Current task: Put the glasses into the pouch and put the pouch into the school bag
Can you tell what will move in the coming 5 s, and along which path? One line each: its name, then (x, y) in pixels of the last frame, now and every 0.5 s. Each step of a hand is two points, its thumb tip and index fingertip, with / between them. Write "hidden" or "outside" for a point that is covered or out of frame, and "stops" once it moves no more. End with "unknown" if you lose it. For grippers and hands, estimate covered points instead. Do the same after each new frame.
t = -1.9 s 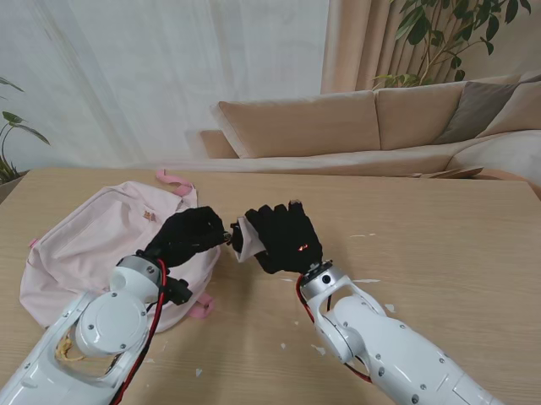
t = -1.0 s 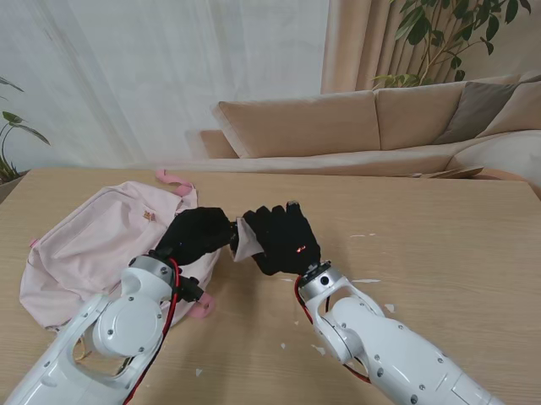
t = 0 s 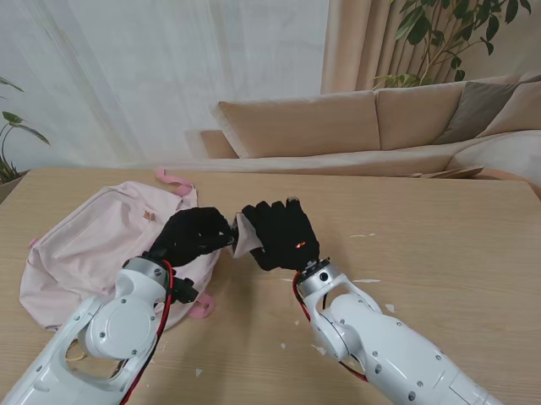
grey glasses pouch: (266, 237) (267, 237) (269, 237) (272, 237) (285, 236) (290, 237) (291, 239) (280, 241) (262, 239) (251, 237) (254, 236)
black glasses: (263, 235) (264, 235) (266, 235) (269, 235) (281, 233) (286, 235) (288, 236) (277, 239) (260, 237) (248, 235) (251, 235)
left hand: (232, 240)/(232, 232) (229, 241)/(228, 227) (226, 242)/(224, 221) (218, 246)/(216, 220) (187, 266)/(187, 235) (176, 287)/(177, 256) (172, 291)/(176, 269) (167, 265)/(165, 254) (173, 253)/(171, 239) (179, 260)/(176, 235) (176, 302)/(176, 265)
right hand: (253, 247)/(244, 212) (254, 248)/(246, 211) (256, 248)/(248, 211) (258, 248)/(253, 210) (267, 247)/(267, 207) (272, 249)/(273, 209) (273, 251)/(275, 210) (263, 255)/(262, 213) (247, 252)/(243, 212) (237, 250)/(230, 210) (241, 250)/(234, 210)

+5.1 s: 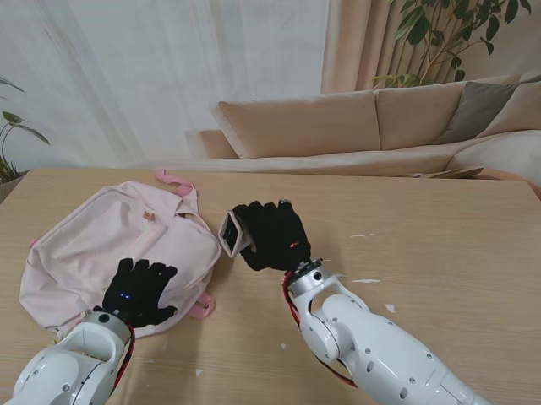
pink school bag: (120, 259) (120, 259) (120, 259) (119, 259) (128, 261) (134, 262) (136, 262) (141, 264) (146, 267) stops
grey glasses pouch: (254, 236) (257, 236) (255, 239) (254, 242) (232, 243) (210, 246) (191, 257) (177, 268) (168, 277) (164, 289) (166, 291)
black glasses: (252, 235) (254, 235) (253, 238) (251, 241) (229, 242) (208, 245) hidden hidden hidden hidden hidden
left hand: (176, 310)/(176, 272) (169, 289)/(173, 267) (166, 274)/(172, 258) (163, 260)/(171, 249) (165, 242)/(171, 230) (167, 228)/(171, 214) (170, 226)/(175, 211) (181, 235)/(189, 218) (186, 242)/(195, 225) (183, 240)/(191, 224) (177, 232)/(183, 215)
right hand: (242, 250)/(235, 210) (244, 251)/(238, 211) (243, 254)/(235, 214) (241, 256)/(233, 217) (222, 258)/(209, 220) (203, 261)/(185, 226) (188, 272)/(166, 245) (174, 278)/(157, 256) (166, 280)/(153, 261) (160, 288)/(152, 261) (183, 296)/(161, 262)

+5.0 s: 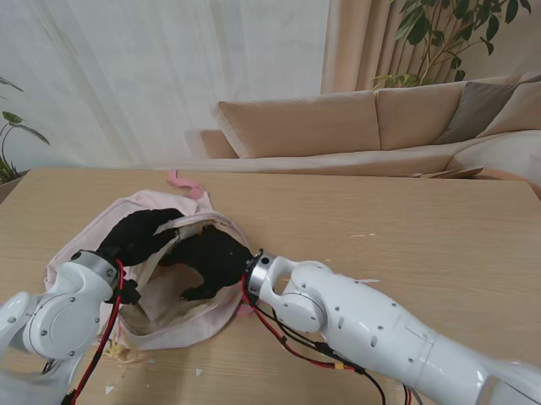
pink school bag: (148, 268) (149, 270) (150, 270) (150, 270) (150, 270) (180, 270) (200, 272) (209, 276) stops
left hand: (177, 232)/(183, 215) (188, 266)/(194, 250) (200, 298)/(204, 276) (190, 321)/(199, 284) (180, 317)/(194, 298) (221, 302)/(226, 282) (244, 296)/(244, 271) (249, 301)/(247, 265) (218, 317)/(220, 276) (196, 329)/(201, 288) (195, 331)/(200, 292)
right hand: (183, 296)/(161, 262) (225, 299)/(209, 263) (246, 299)/(234, 262) (250, 298)/(239, 261) (252, 296)/(241, 260) (270, 292)/(262, 255) (281, 291)/(274, 254) (285, 296)/(278, 257) (267, 327)/(254, 288) (249, 363)/(237, 332) (239, 369)/(231, 343)

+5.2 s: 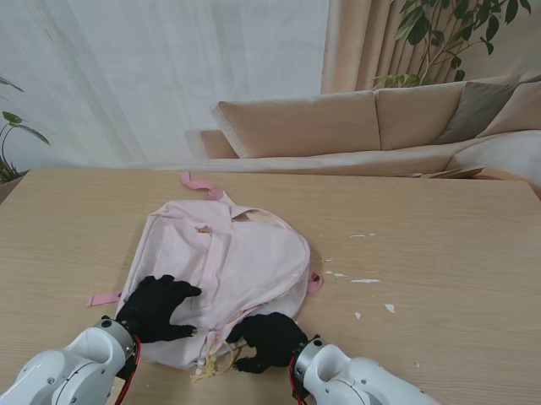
left hand: (195, 331)/(200, 292) (194, 329)/(198, 291) (194, 328)/(198, 289) (195, 335)/(206, 297) (189, 345)/(215, 304) (191, 341)/(216, 301) (189, 339)/(214, 300) (187, 337)/(212, 298) (196, 340)/(215, 295) (229, 346)/(242, 295) (244, 332)/(257, 304)
right hand: (235, 365)/(228, 340) (225, 364)/(226, 346) (228, 344)/(221, 336) (222, 348)/(219, 339) (223, 349)/(222, 340) (233, 348)/(230, 339) (281, 334)/(276, 323) (327, 320)/(320, 307) (326, 311)/(319, 298) (324, 307)/(317, 295) (324, 307)/(317, 294)

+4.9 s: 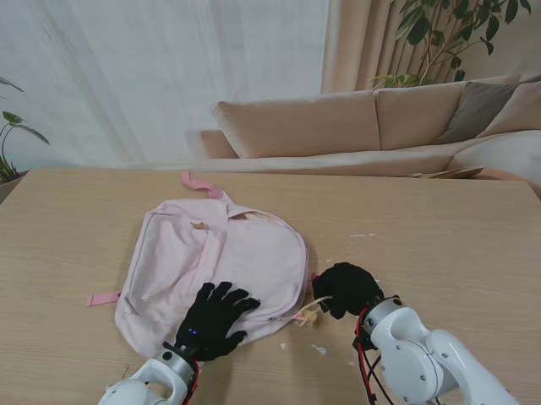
pink school bag: (211, 278) (209, 278) (200, 278) (198, 278) (198, 278) (196, 281) stops
left hand: (245, 334)/(259, 303) (239, 321)/(249, 308) (219, 325)/(228, 312) (225, 344)/(232, 312) (249, 338)/(256, 307) (245, 331)/(255, 313) (235, 326)/(246, 313) (235, 342)/(242, 312) (246, 346)/(254, 324) (245, 341)/(255, 322) (237, 334)/(249, 320)
right hand: (323, 307)/(316, 294) (330, 307)/(323, 294) (334, 293)/(328, 281) (327, 291)/(321, 278) (318, 293)/(310, 280) (321, 283)/(314, 272) (321, 275)/(315, 263) (317, 277)/(310, 265) (309, 281)/(302, 269) (308, 278)/(301, 267) (314, 278)/(308, 267)

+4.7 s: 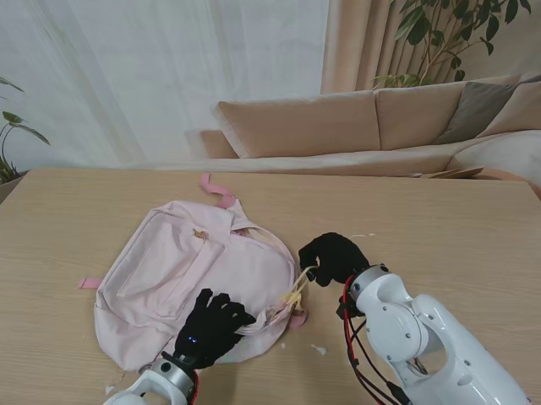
pink school bag: (194, 283) (193, 283) (190, 282) (180, 276) (172, 270) (171, 272) (171, 272) (171, 274) (172, 277) stops
left hand: (242, 335)/(254, 321) (233, 333)/(245, 320) (221, 327)/(232, 315) (199, 315)/(211, 303) (186, 311)/(200, 299) (199, 330)/(206, 304) (219, 329)/(218, 310) (212, 329)/(213, 316) (208, 334)/(211, 321) (204, 338)/(209, 324) (197, 334)/(207, 322)
right hand: (309, 277)/(303, 266) (317, 278)/(311, 267) (319, 284)/(312, 273) (296, 299)/(288, 288) (267, 309)/(260, 296) (264, 318)/(263, 301) (261, 317)/(261, 300) (264, 308)/(265, 292) (268, 298)/(269, 284) (271, 291)/(273, 278) (276, 291)/(277, 276)

